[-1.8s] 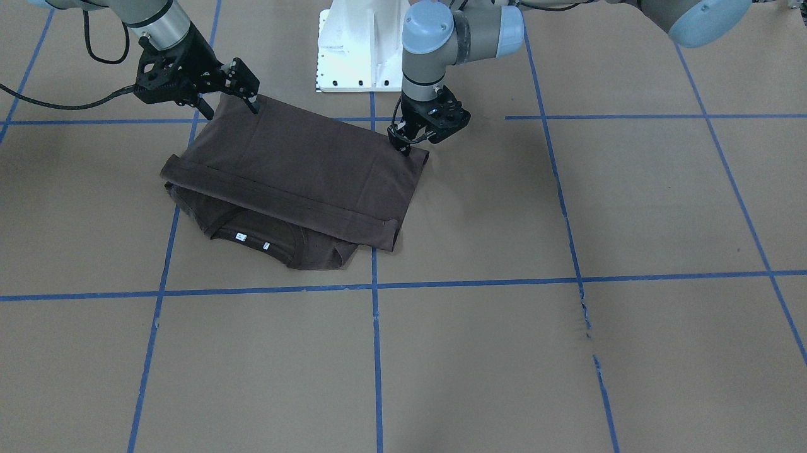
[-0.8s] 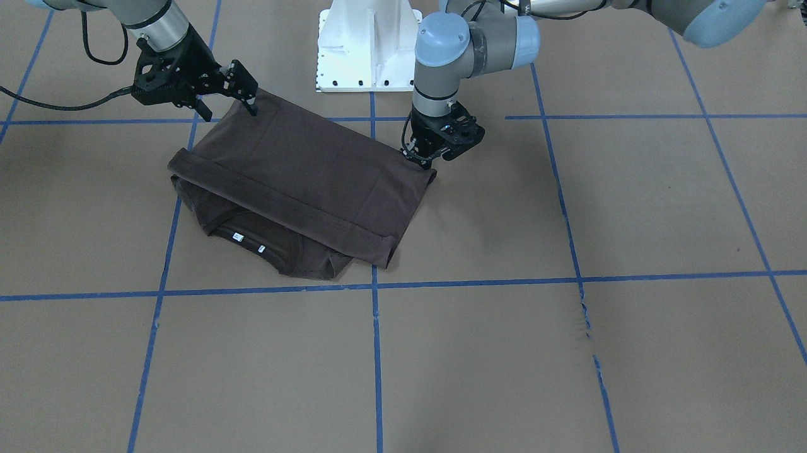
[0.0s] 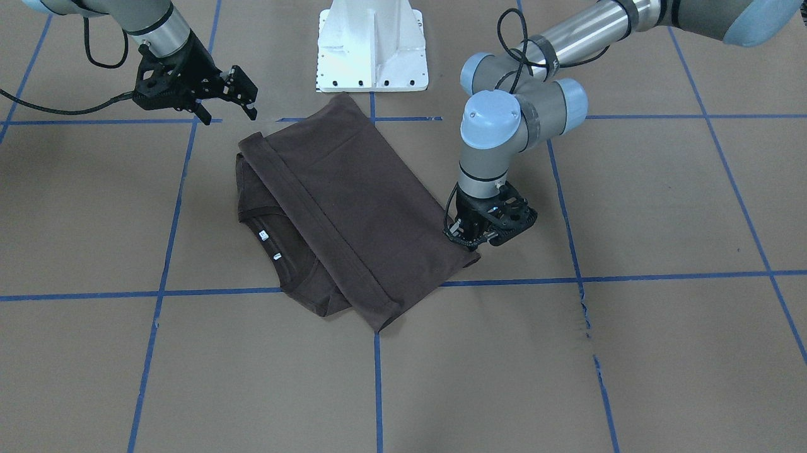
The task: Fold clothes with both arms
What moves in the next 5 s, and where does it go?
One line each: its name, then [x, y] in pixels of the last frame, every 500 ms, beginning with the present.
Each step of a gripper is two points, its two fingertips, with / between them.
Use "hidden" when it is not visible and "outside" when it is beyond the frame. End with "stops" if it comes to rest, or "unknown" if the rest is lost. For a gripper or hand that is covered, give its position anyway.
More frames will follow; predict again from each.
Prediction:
dark brown T-shirt: [347, 211] [359, 238] [369, 262] stops
robot's left gripper: [470, 248]/[470, 248] [468, 321]/[468, 321] [451, 359]/[451, 359] [465, 369]/[442, 374] [510, 328]/[461, 334] [528, 252]/[478, 255] [528, 215]/[478, 215] [533, 214]/[484, 215] stops
robot's right gripper: [254, 118]/[212, 122] [255, 120]/[213, 124] [261, 122]/[220, 127] [263, 129]/[221, 133] [275, 149]/[233, 151] [309, 159]/[264, 163] [351, 149]/[309, 156] [354, 144]/[322, 152] [340, 148]/[330, 152] stops

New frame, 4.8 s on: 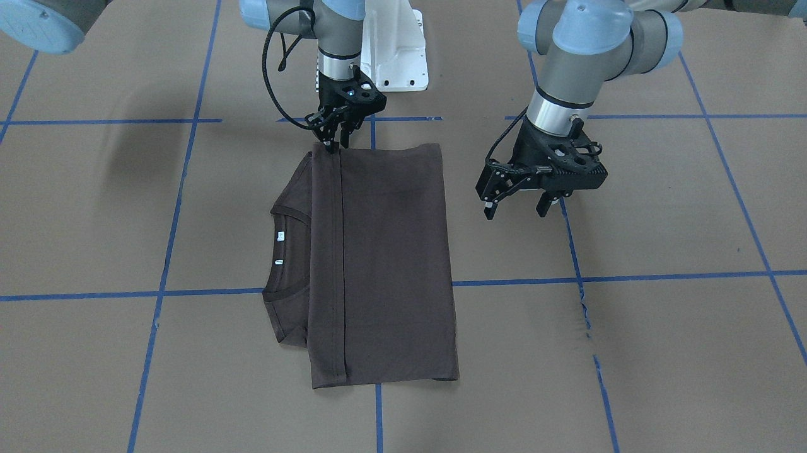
dark brown T-shirt: [369, 262] [369, 262] [369, 262] [367, 260] [358, 253] [353, 249] stops
robot's right gripper: [343, 148]/[331, 152] [343, 149]/[329, 155] [336, 153]/[335, 153] [320, 153]/[319, 154] [286, 143]/[285, 143] [260, 153]/[249, 154] [294, 170]/[256, 176] [296, 172]/[254, 180] [287, 170]/[246, 178] stops

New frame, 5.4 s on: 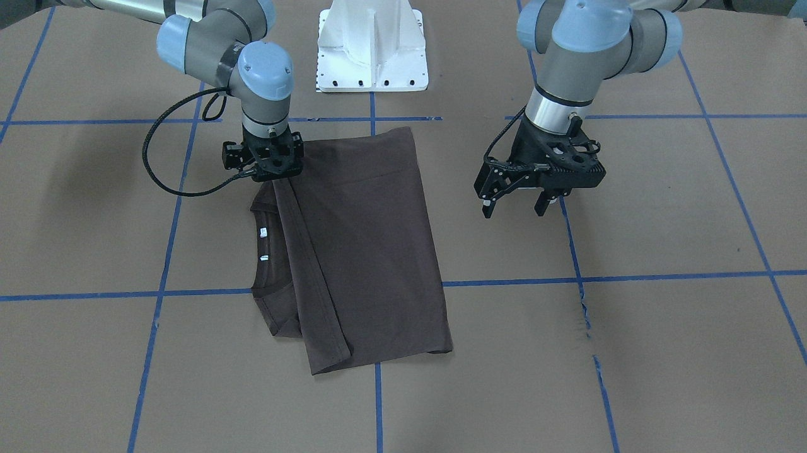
robot's right gripper: [284, 166]/[243, 173] [281, 168]/[240, 175] [267, 176]/[225, 182] [233, 188]/[188, 195] [266, 186]/[220, 196] [289, 168]/[248, 180] [287, 166]/[247, 177] [277, 167]/[236, 178] [267, 171]/[225, 180] [243, 180]/[199, 187] [257, 192]/[210, 201]

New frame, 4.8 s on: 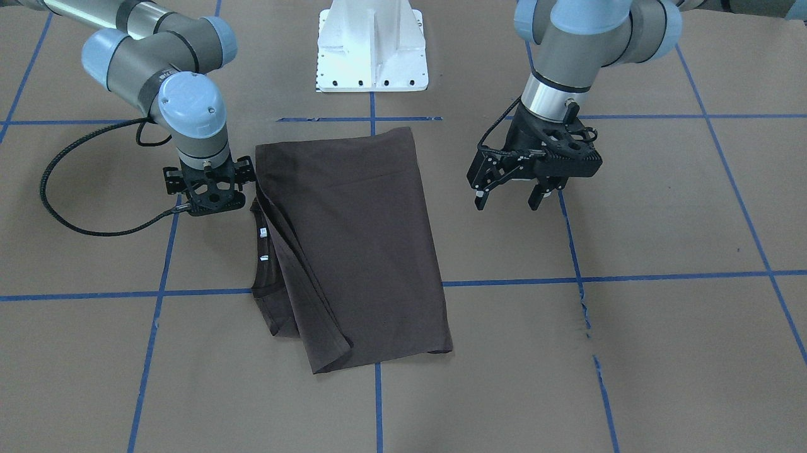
robot's left gripper: [530, 208]/[481, 207] [530, 207]/[481, 206] [534, 207]/[485, 206] [535, 207]/[487, 206] [536, 207]/[487, 206] [534, 204]/[485, 203] [532, 190]/[482, 186] [534, 185]/[484, 182] [543, 190]/[493, 188] [550, 195]/[499, 194] [552, 197]/[502, 197]
robot's right gripper: [239, 187]/[193, 195] [284, 200]/[238, 211] [304, 209]/[261, 220] [294, 212]/[251, 222] [280, 218]/[236, 227] [246, 234]/[199, 243] [238, 249]/[187, 261] [299, 291]/[248, 302] [333, 321]/[283, 332] [350, 328]/[304, 339] [342, 338]/[306, 346]

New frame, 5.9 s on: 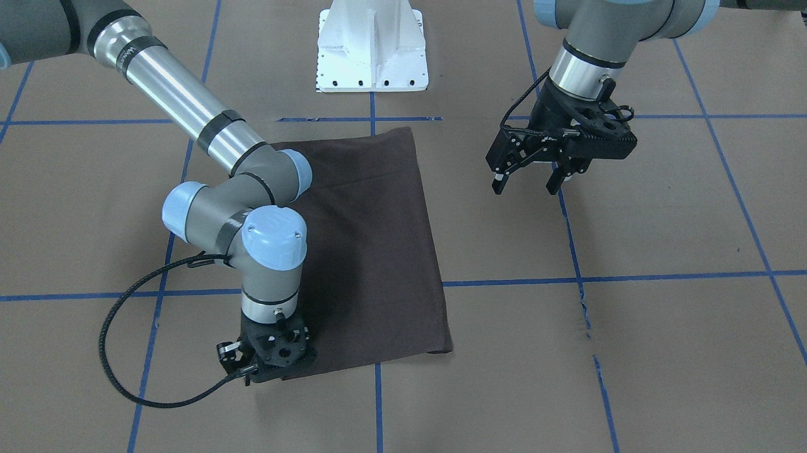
robot's left gripper: [548, 192]/[498, 191] [546, 190]/[495, 188] [525, 172]/[479, 172] [461, 140]/[424, 150] [428, 140]/[395, 154] [418, 132]/[388, 146] [416, 130]/[390, 143] [414, 132]/[393, 141] [404, 135]/[399, 137] [402, 130]/[401, 131] [407, 128]/[405, 129]
robot's right gripper: [276, 373]/[247, 381] [213, 395]/[179, 408] [261, 347]/[223, 363] [246, 277]/[193, 288] [214, 237]/[164, 240] [218, 227]/[168, 229] [220, 226]/[169, 227] [220, 226]/[170, 227] [220, 226]/[170, 227] [226, 219]/[177, 216] [268, 178]/[226, 167]

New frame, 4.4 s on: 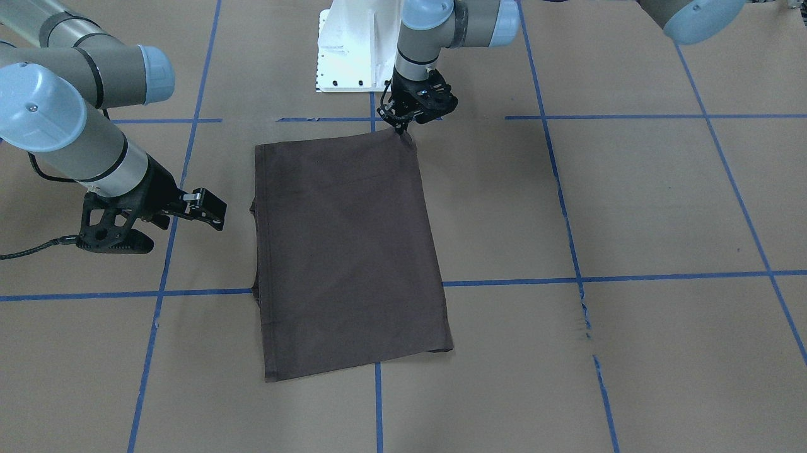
dark brown T-shirt: [348, 254] [349, 253] [349, 252] [349, 252] [349, 252] [349, 251] [349, 250] [349, 249] [350, 248] [350, 247] [359, 227]
robot's left gripper: [401, 132]/[400, 132] [406, 128]/[405, 129] [407, 129]/[406, 129] [407, 128]/[405, 129] [406, 127]/[404, 128] [405, 127]/[404, 127] [405, 126]/[404, 126] [406, 125]/[404, 126] [406, 124]/[404, 124] [406, 122]/[405, 122] [412, 94]/[411, 94]
robot's right gripper: [221, 225]/[171, 224] [255, 190]/[211, 182] [287, 158]/[250, 144] [294, 149]/[260, 135] [294, 152]/[261, 137] [290, 158]/[257, 143] [289, 160]/[257, 145] [285, 159]/[268, 151] [282, 156]/[280, 155] [295, 155]/[293, 154] [300, 130]/[298, 130]

